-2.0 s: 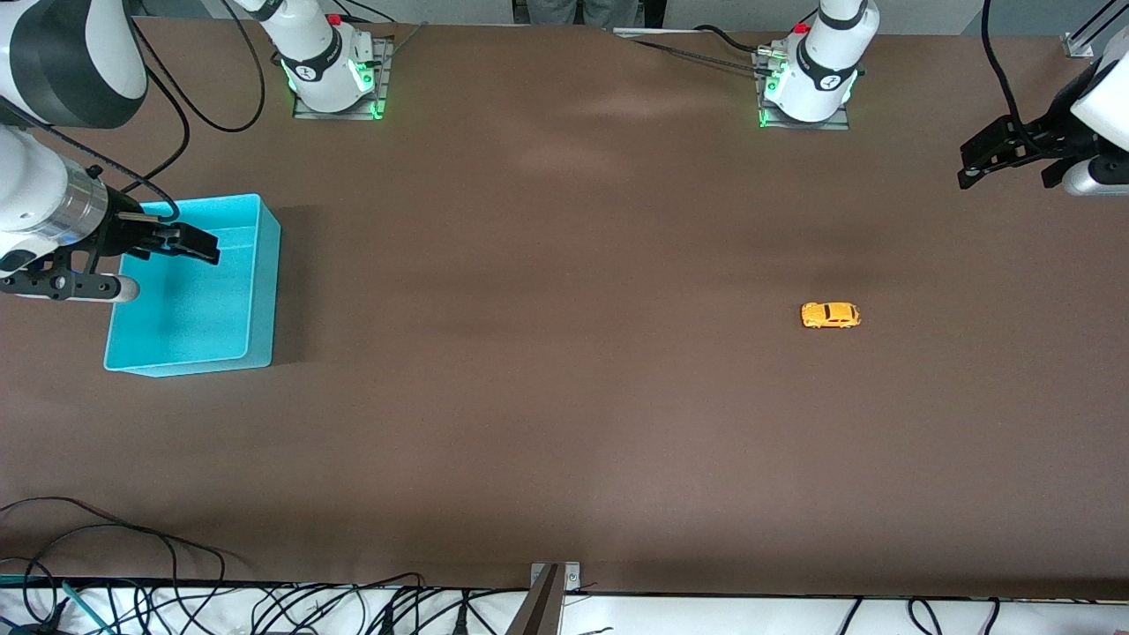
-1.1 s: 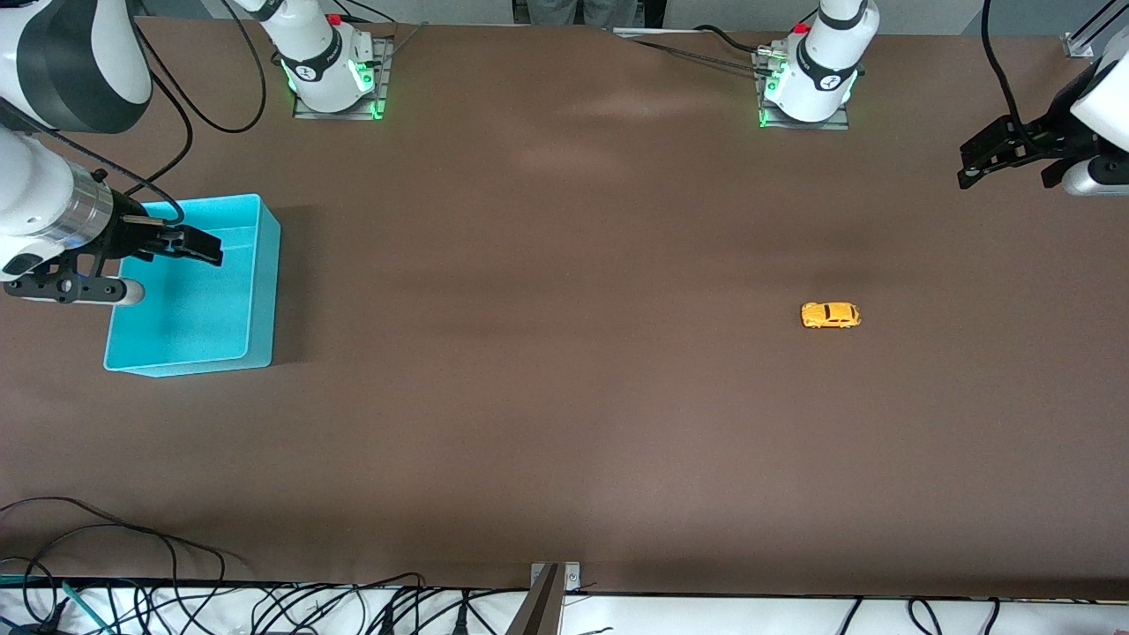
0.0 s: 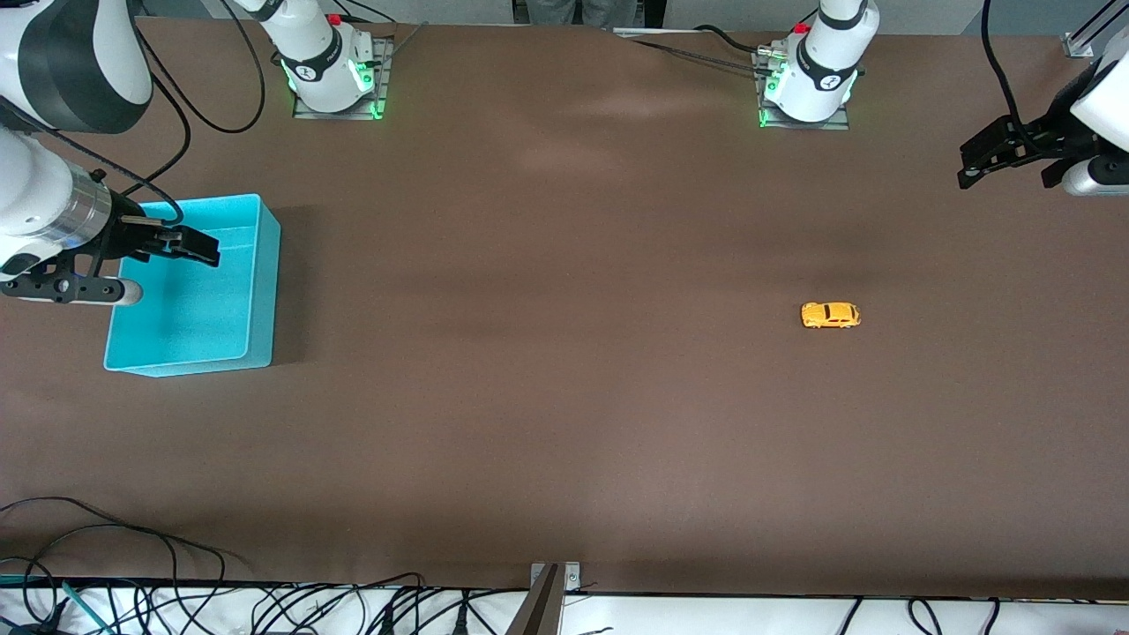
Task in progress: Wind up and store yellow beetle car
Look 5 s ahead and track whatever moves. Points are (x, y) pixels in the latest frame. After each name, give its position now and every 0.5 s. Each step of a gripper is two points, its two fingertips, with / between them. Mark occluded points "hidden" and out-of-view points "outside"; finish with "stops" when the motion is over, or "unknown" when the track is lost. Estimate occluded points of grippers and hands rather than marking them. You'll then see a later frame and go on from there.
robot's left gripper: (964, 180)/(1041, 179) (964, 179)/(1040, 179) (964, 179)/(1040, 179) (964, 179)/(1040, 179) (964, 179)/(1041, 179) (964, 179)/(1041, 179) (967, 179)/(1043, 178) (956, 197)/(1028, 195) (942, 219)/(1009, 216) (930, 249)/(993, 244) (902, 277)/(959, 273)
robot's right gripper: (150, 256)/(213, 260) (147, 255)/(211, 261) (148, 253)/(210, 265) (143, 255)/(206, 265) (138, 256)/(202, 267) (133, 259)/(197, 269) stops

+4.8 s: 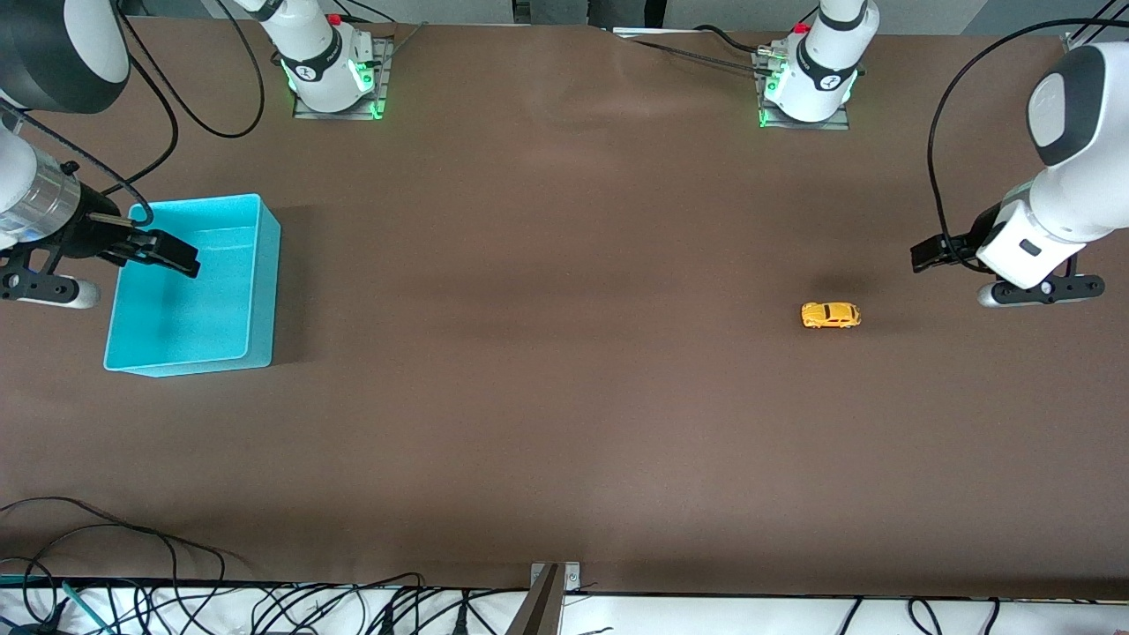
yellow beetle toy car: (831, 316) (831, 316) (831, 316) (831, 316) (831, 316) (831, 316) (831, 315) (831, 314) (831, 312) (838, 312) (864, 313)
robot's left gripper: (916, 265)/(975, 261) (887, 286)/(941, 283) (867, 293)/(918, 292) (855, 279)/(902, 301) (851, 272)/(882, 310) (835, 286)/(847, 328) (832, 289)/(839, 330) (831, 299)/(835, 325) (832, 303)/(833, 323) (836, 303)/(838, 323) (862, 303)/(865, 323)

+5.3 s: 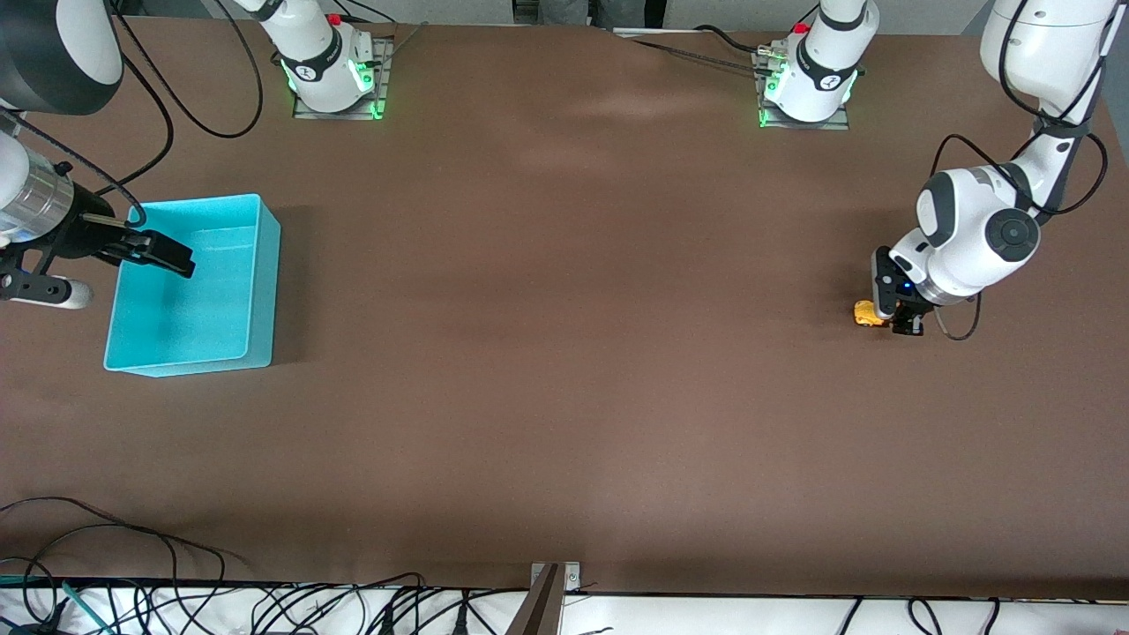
yellow beetle toy car: (884, 314) (878, 314) (872, 314) (732, 310) (576, 309) (452, 310) (381, 312) (367, 312) stops
robot's left gripper: (887, 305)/(888, 325) (898, 306)/(900, 326) (895, 297)/(902, 338) (895, 297)/(903, 340) (905, 301)/(916, 344) (944, 288)/(962, 335) (991, 261)/(1019, 309) (1008, 214)/(1039, 268) (1005, 148)/(1053, 204) (992, 139)/(1065, 172) (964, 136)/(1041, 149)
robot's right gripper: (123, 260)/(187, 271) (123, 260)/(187, 271) (123, 260)/(187, 271) (123, 260)/(187, 271) (125, 262)/(190, 272) (126, 262)/(191, 272) (144, 264)/(209, 268) (220, 285)/(274, 258) (288, 314)/(317, 269) (320, 322)/(329, 273) (363, 325)/(361, 279)

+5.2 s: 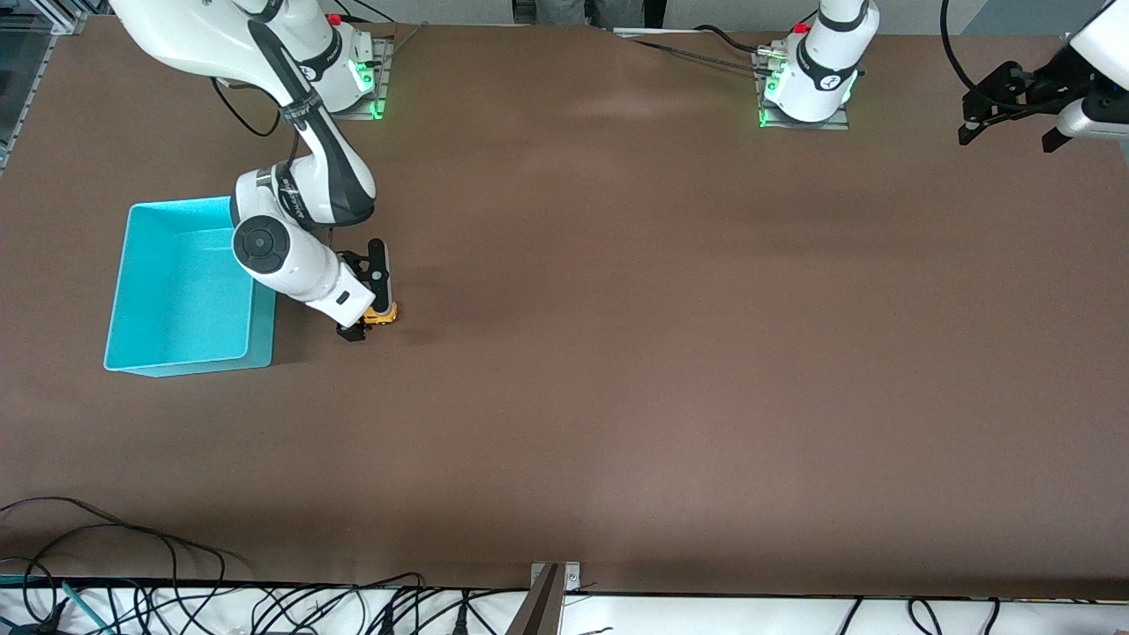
yellow beetle toy car: (367, 312) (367, 312) (367, 312) (364, 314) (342, 305) (284, 296) (221, 286) (189, 277) (189, 270) (191, 273) (198, 279)
robot's left gripper: (964, 138)/(1041, 145) (972, 150)/(1046, 152) (974, 151)/(1047, 151) (946, 155)/(1019, 157) (941, 154)/(1014, 157) (943, 154)/(1015, 157) stops
robot's right gripper: (365, 327)/(362, 282) (368, 331)/(364, 288) (368, 322)/(366, 298) (365, 322)/(364, 302) (340, 314)/(339, 291) (283, 311)/(287, 286) (206, 299)/(212, 274) (177, 288)/(184, 265) (182, 280)/(187, 258) (185, 284)/(189, 263) (194, 289)/(197, 268)

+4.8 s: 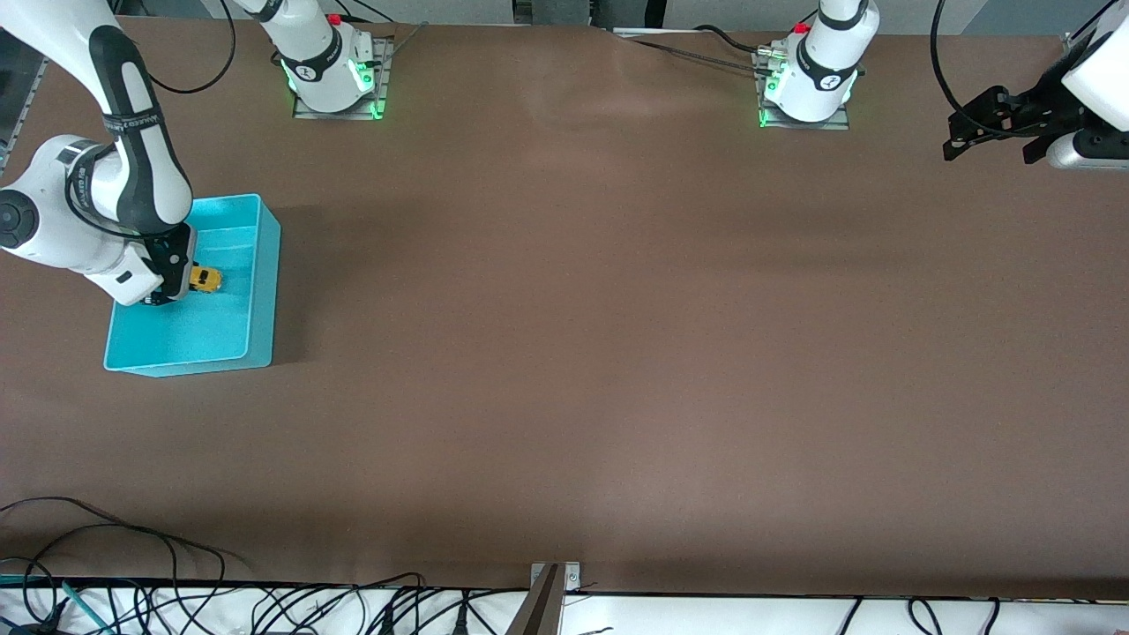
robot's left gripper: (949, 152)/(1022, 155) (950, 152)/(1023, 156) (950, 153)/(1023, 156) (950, 153)/(1023, 156) (950, 153)/(1023, 156) (951, 153)/(1024, 157) (953, 154)/(1026, 157) (959, 155)/(1033, 159) (965, 159)/(1040, 166) (969, 168)/(1044, 173) (981, 169)/(1056, 173)
robot's right gripper: (188, 287)/(192, 266) (200, 290)/(202, 270) (200, 291)/(204, 271) (204, 292)/(207, 272) (204, 297)/(207, 272) (198, 312)/(204, 271) (193, 323)/(200, 278) (189, 332)/(198, 285) (167, 338)/(186, 290) (144, 341)/(180, 297) (133, 349)/(186, 317)

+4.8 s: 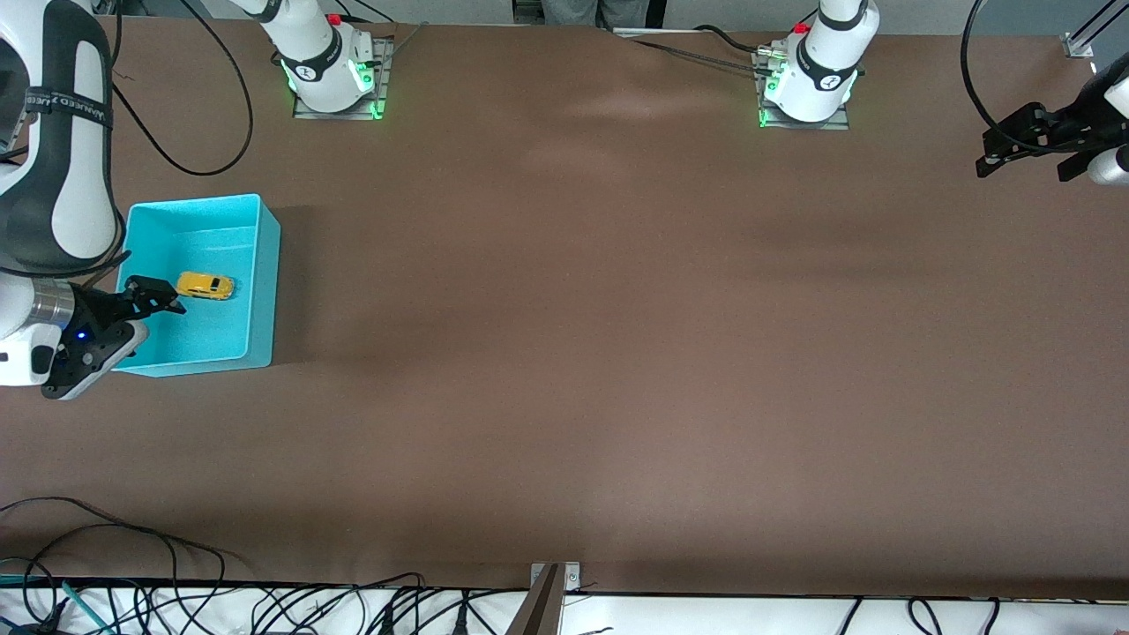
robot's right gripper: (134, 348)/(180, 309) (136, 344)/(193, 324) (139, 333)/(199, 329) (137, 315)/(197, 318) (117, 312)/(177, 317) stops

